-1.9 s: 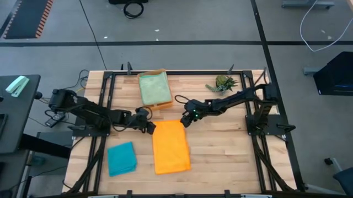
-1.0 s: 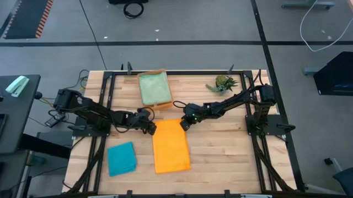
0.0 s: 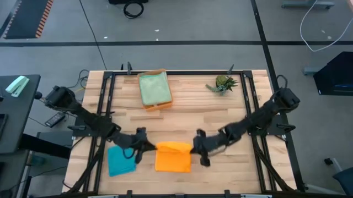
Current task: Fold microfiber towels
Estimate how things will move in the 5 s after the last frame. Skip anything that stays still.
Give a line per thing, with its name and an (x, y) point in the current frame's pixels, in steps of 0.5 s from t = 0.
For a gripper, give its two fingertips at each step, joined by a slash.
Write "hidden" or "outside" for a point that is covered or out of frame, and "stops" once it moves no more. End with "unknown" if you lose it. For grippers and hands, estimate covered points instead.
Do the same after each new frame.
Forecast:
orange towel: (173, 156) (174, 159) (174, 162) (174, 163) (175, 164) (175, 164) (174, 162) (173, 161) (171, 159) (170, 157) (172, 152)
robot's left gripper: (158, 148)/(158, 148) (157, 160)/(157, 160) (159, 172)/(159, 172) (158, 174)/(158, 175) (158, 174)/(158, 175) (163, 175)/(163, 175) (157, 180)/(156, 184) (162, 168)/(161, 170) (160, 156)/(160, 157) (160, 163)/(160, 163) (167, 147)/(167, 147)
robot's right gripper: (190, 151)/(190, 151) (190, 161)/(190, 161) (192, 164)/(192, 164) (191, 169)/(191, 168) (189, 167)/(189, 164) (190, 171)/(190, 171) (190, 164)/(190, 164) (187, 156)/(187, 156) (188, 164)/(188, 164) (185, 142)/(185, 142) (185, 143)/(185, 143)

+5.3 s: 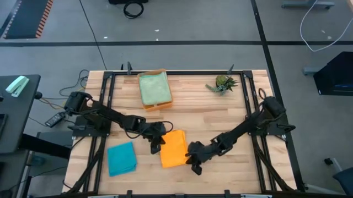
orange towel: (174, 148) (175, 148) (176, 147) (176, 147) (176, 146) (176, 145) (176, 144) (170, 136) (162, 113) (157, 87) (155, 85)
robot's left gripper: (165, 144)/(165, 144) (162, 147)/(162, 147) (167, 151)/(167, 151) (159, 133)/(162, 137) (158, 135)/(163, 142) (160, 133)/(165, 140) (164, 134)/(165, 137) (163, 132)/(163, 132) (154, 105)/(155, 105) (151, 78)/(151, 78) (152, 74)/(152, 74)
robot's right gripper: (186, 162)/(186, 162) (191, 158)/(191, 158) (195, 128)/(195, 128) (196, 148)/(199, 147) (189, 156)/(194, 156) (186, 151)/(192, 152) (186, 146)/(189, 146) (180, 143)/(180, 142) (162, 117)/(163, 117) (162, 88)/(162, 88) (153, 92)/(153, 92)

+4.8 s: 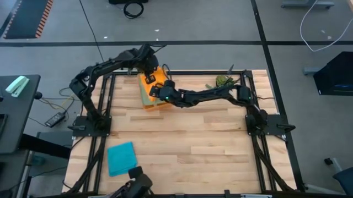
robot's left gripper: (152, 72)/(152, 73) (153, 75)/(153, 76) (153, 75)/(153, 76) (150, 71)/(151, 75) (144, 81)/(147, 86) (148, 97)/(150, 103) (147, 98)/(150, 105) (148, 99)/(151, 106) (149, 100)/(151, 105) (149, 102)/(150, 103) (153, 95)/(153, 95)
robot's right gripper: (155, 90)/(155, 90) (151, 94)/(152, 94) (148, 98)/(152, 99) (163, 93)/(169, 90) (171, 89)/(175, 84) (165, 101)/(167, 94) (161, 104)/(163, 97) (160, 102)/(163, 95) (161, 99)/(163, 94) (163, 100)/(164, 95) (165, 95)/(165, 94)

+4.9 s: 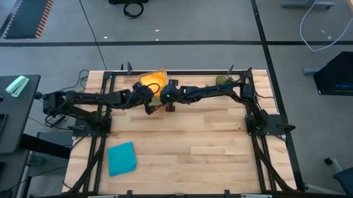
robot's left gripper: (154, 95)/(154, 96) (148, 101)/(148, 102) (146, 100)/(149, 103) (146, 84)/(149, 87) (146, 88)/(149, 90) (146, 91)/(149, 94) (144, 93)/(147, 96) (144, 93)/(147, 96) (145, 94)/(148, 97) stops
robot's right gripper: (165, 95)/(165, 95) (165, 100)/(165, 100) (164, 98)/(164, 96) (164, 84)/(164, 83) (168, 98)/(169, 96) (166, 101)/(166, 94) (165, 94)/(169, 91) (163, 92)/(168, 92) (160, 97)/(166, 96) (157, 98)/(161, 98) (162, 92)/(162, 92)

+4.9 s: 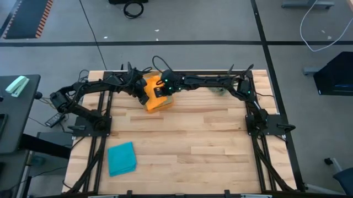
robot's left gripper: (145, 96)/(148, 99) (146, 96)/(148, 98) (146, 86)/(148, 89) (158, 84)/(158, 84) (155, 78)/(155, 78) (149, 75)/(149, 75) (125, 129)/(125, 131) (127, 138)/(127, 144) (133, 155)/(130, 160) (137, 162)/(133, 167) (136, 163)/(134, 166)
robot's right gripper: (159, 93)/(160, 93) (163, 96)/(165, 96) (161, 82)/(164, 81) (165, 94)/(165, 94) (167, 97)/(167, 97) (166, 89)/(166, 89) (163, 117)/(164, 116) (166, 142)/(167, 142) (175, 144)/(175, 143) stops

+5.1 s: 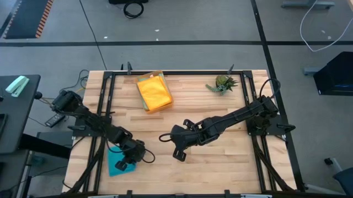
teal towel: (122, 159) (129, 166) (173, 141) (176, 123) (162, 156) (151, 166) (145, 164) (146, 164) (146, 164) (144, 167) (144, 167)
robot's left gripper: (136, 163)/(134, 165) (141, 168)/(141, 168) (171, 128)/(171, 128) (174, 121)/(174, 121) (162, 141)/(162, 142) (146, 158)/(146, 158) (146, 155)/(146, 155) (145, 153)/(145, 154) (140, 159)/(140, 160) (138, 162)/(138, 162) (138, 162)/(138, 162)
robot's right gripper: (174, 142)/(174, 141) (179, 139)/(179, 139) (206, 120)/(206, 119) (207, 120)/(207, 118) (189, 139)/(189, 131) (181, 117)/(184, 112) (177, 99)/(177, 99) (166, 103)/(166, 103) (169, 120)/(169, 120) (158, 150)/(157, 146) (153, 160)/(152, 154)

